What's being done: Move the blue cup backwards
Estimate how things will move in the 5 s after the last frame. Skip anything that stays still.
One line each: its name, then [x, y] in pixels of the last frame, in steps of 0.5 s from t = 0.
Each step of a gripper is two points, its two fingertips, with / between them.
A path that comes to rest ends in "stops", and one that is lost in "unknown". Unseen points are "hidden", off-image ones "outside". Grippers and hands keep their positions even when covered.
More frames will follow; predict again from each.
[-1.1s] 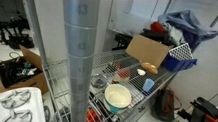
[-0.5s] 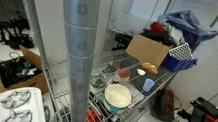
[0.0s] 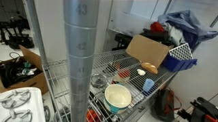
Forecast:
light blue plastic cup: [148, 85] [148, 85] [148, 85] [148, 85] [148, 85] [148, 85] [147, 83] [142, 72] [134, 68] [124, 67] [114, 66]
gripper: outside [198, 71]/[187, 70] [176, 77]/[166, 78] [165, 83]/[155, 86] [155, 81]/[146, 85] [148, 84]/[139, 89] [148, 86]/[144, 88] [143, 77]/[143, 77] [126, 60]/[126, 60] [113, 65]/[113, 65] [113, 65]/[111, 65]

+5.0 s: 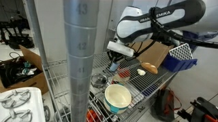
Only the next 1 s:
gripper: [113, 65]/[111, 65] [117, 62]/[109, 60] [122, 40]/[108, 36]

